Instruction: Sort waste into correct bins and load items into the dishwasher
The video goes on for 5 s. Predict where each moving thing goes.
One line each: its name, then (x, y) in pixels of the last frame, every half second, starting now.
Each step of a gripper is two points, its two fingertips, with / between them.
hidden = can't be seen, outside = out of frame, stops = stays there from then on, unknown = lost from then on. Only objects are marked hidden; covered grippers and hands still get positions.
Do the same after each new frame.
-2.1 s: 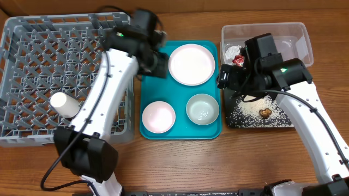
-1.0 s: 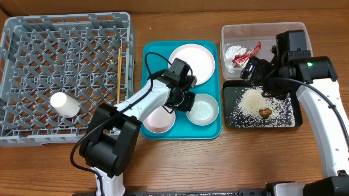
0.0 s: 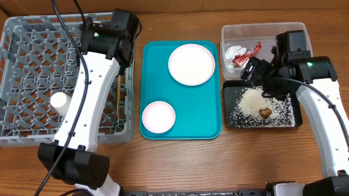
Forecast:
grey bowl: hidden hidden hidden (80, 64) (95, 68) (102, 74) hidden (103, 75) stops
small pink bowl: (159, 117) (159, 117) (159, 117) (159, 117) (159, 117) (159, 117) (159, 117) (159, 117) (161, 109) (151, 97) (84, 73)
robot's left gripper: (80, 63)/(80, 63) (68, 63)/(68, 63) (72, 64)/(72, 64) (72, 63)/(73, 63) (92, 64)/(97, 66) (105, 66)/(119, 70) (133, 72)/(150, 74) (142, 115)/(154, 115) (151, 115)/(152, 115) (135, 88)/(135, 88) (60, 65)/(60, 65)

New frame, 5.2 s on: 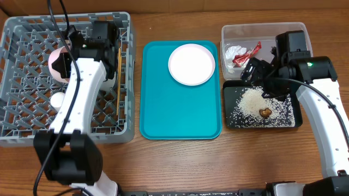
small pink bowl: (62, 65) (51, 66) (49, 66) (59, 68) (73, 71) (76, 72) stops
pink plate: (191, 65) (191, 65) (191, 65) (191, 65) (191, 65) (191, 65) (191, 65) (194, 82) (147, 58) (48, 39) (23, 42)
robot's left gripper: (54, 67)/(54, 67) (39, 66)/(39, 66) (40, 67)/(40, 67) (50, 60)/(56, 62) (69, 52)/(81, 56) (137, 48)/(166, 57) (168, 77)/(183, 75) (174, 87)/(174, 87) (127, 65)/(127, 65) (20, 52)/(20, 52) (7, 47)/(7, 47)

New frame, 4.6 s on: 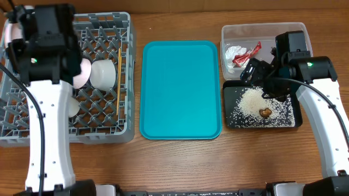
pink plate: (20, 36) (24, 45) (35, 67) (39, 75) stops
robot's left gripper: (8, 55)/(8, 55) (7, 43)/(7, 43) (21, 61)/(26, 63) (32, 44)/(48, 51) (15, 43)/(54, 40) (61, 102)/(104, 102) (80, 107)/(119, 110) stops
robot's right gripper: (242, 76)/(267, 90) (242, 74)/(266, 88) (242, 68)/(266, 82) (242, 70)/(266, 83) (236, 74)/(260, 84) (244, 78)/(272, 74) (243, 84)/(270, 80) (250, 78)/(282, 69) (246, 118)/(277, 106) (239, 124)/(267, 112) (239, 119)/(267, 107)

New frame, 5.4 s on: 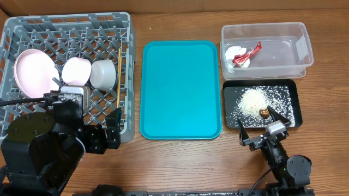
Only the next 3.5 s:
robot's left gripper: (81, 107)/(120, 110) (69, 101)/(110, 101) (80, 105)/(116, 105) (94, 109)/(126, 111) (102, 114)/(131, 115) stops

